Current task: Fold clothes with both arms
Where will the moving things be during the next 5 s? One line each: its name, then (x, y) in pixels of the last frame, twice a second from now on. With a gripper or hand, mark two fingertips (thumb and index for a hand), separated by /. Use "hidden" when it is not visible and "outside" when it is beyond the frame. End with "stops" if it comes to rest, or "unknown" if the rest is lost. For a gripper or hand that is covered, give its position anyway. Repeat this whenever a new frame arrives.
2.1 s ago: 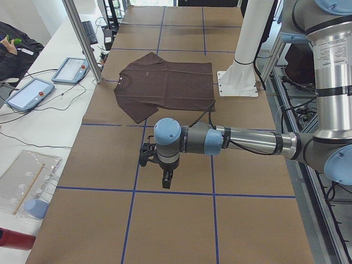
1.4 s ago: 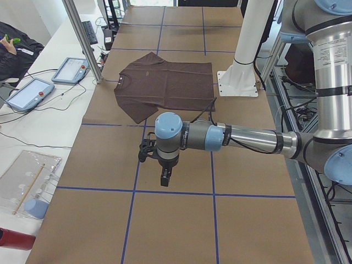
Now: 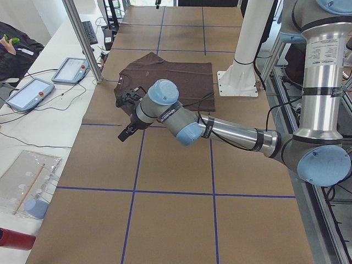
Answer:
robot's right gripper: (159, 9)/(157, 5) (148, 31)/(149, 28) (149, 49)/(151, 45) (151, 53)/(152, 49) (151, 54)/(152, 50) (151, 54)/(152, 51) (151, 54)/(152, 51) (151, 55)/(152, 52) (150, 55)/(151, 53) (149, 52)/(149, 52) (147, 55)/(147, 55)

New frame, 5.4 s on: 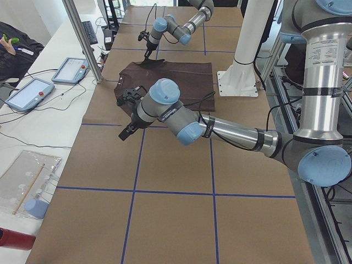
human hand: (10, 40)/(4, 36) (10, 40)/(4, 36) (10, 40)/(4, 36) (10, 40)/(4, 36) (8, 39)/(2, 36) (7, 39)/(1, 35) (4, 39)/(0, 36) (2, 38)/(0, 37) outside outside outside
robot's left gripper: (122, 138)/(137, 125) (122, 137)/(136, 125) (126, 111)/(138, 100) (134, 107)/(140, 96) (131, 113)/(132, 108) (132, 120)/(134, 116) (135, 122)/(136, 117) (136, 123)/(137, 119) stops
robot's right gripper: (147, 59)/(147, 59) (143, 63)/(146, 58) (140, 54)/(143, 47) (145, 36)/(146, 29) (147, 33)/(147, 27) stops

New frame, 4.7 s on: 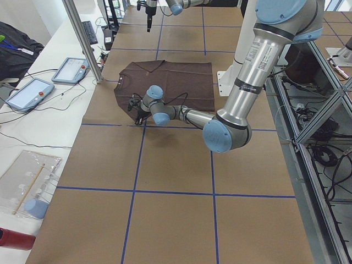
robot's left gripper: (136, 124)/(137, 120) (137, 122)/(137, 121) (136, 115)/(136, 115) (136, 98)/(136, 97) (139, 91)/(139, 91) (140, 90)/(141, 89) (145, 89)/(149, 80) (163, 90)/(166, 79) (185, 95)/(187, 84) (205, 103)/(204, 95) (209, 110)/(208, 104)
robot's right gripper: (149, 32)/(149, 26) (149, 33)/(149, 26) (149, 33)/(149, 26) (149, 33)/(149, 27) (149, 32)/(149, 26) (149, 32)/(149, 26) (153, 36)/(154, 30) (170, 47)/(172, 43) (193, 52)/(194, 48) (204, 55)/(205, 51) (205, 55)/(207, 51)

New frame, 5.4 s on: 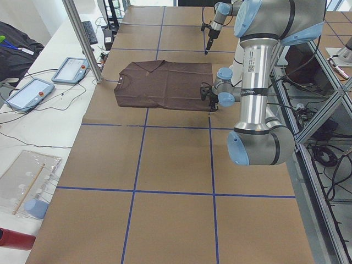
robot's left gripper: (211, 111)/(210, 106) (212, 112)/(211, 107) (213, 112)/(212, 107) (214, 111)/(213, 107) (214, 108)/(214, 108) (214, 104)/(214, 104) (215, 103)/(215, 103) stops
robot's right gripper: (206, 55)/(207, 51) (206, 55)/(207, 51) (206, 54)/(207, 51) (206, 54)/(207, 50) (206, 54)/(207, 51) (209, 57)/(210, 53) (210, 61)/(212, 58) (210, 64)/(212, 60) (209, 64)/(211, 61) stops

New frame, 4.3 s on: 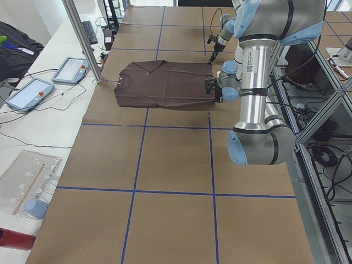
dark brown t-shirt: (166, 84) (166, 84) (166, 84) (170, 82) (174, 81) (178, 79) (175, 81) (173, 82) (170, 83) (166, 84) (165, 85)
robot's left gripper: (215, 101)/(215, 101) (215, 101)/(215, 101) (215, 100)/(215, 100) (215, 99)/(215, 99) (217, 93)/(217, 93) (227, 75)/(227, 75) (222, 72)/(222, 72) (192, 75)/(192, 75) (167, 82)/(167, 82) (153, 93)/(153, 93) (148, 103)/(148, 103)
robot's right gripper: (209, 65)/(210, 61) (209, 65)/(210, 62) (208, 64)/(208, 64) (208, 63)/(208, 63) (210, 54)/(210, 54) (218, 40)/(218, 40) (212, 35)/(212, 35) (196, 35)/(196, 35) (179, 40)/(179, 40) (166, 48)/(166, 48) (161, 58)/(161, 58)

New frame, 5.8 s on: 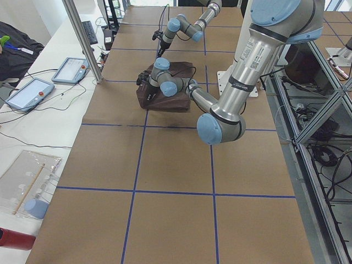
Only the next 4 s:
dark brown t-shirt: (165, 87) (165, 87) (165, 87) (165, 87) (165, 87) (162, 88) (158, 91) (153, 93) (141, 100)
robot's left gripper: (147, 104)/(148, 101) (158, 108)/(163, 98) (173, 114)/(176, 105) (180, 111)/(183, 104) (184, 110)/(185, 106) (184, 108)/(184, 108) (165, 109)/(166, 109) (127, 109)/(127, 109) (106, 114)/(106, 114)
robot's right gripper: (159, 59)/(160, 57) (159, 56)/(162, 50) stops

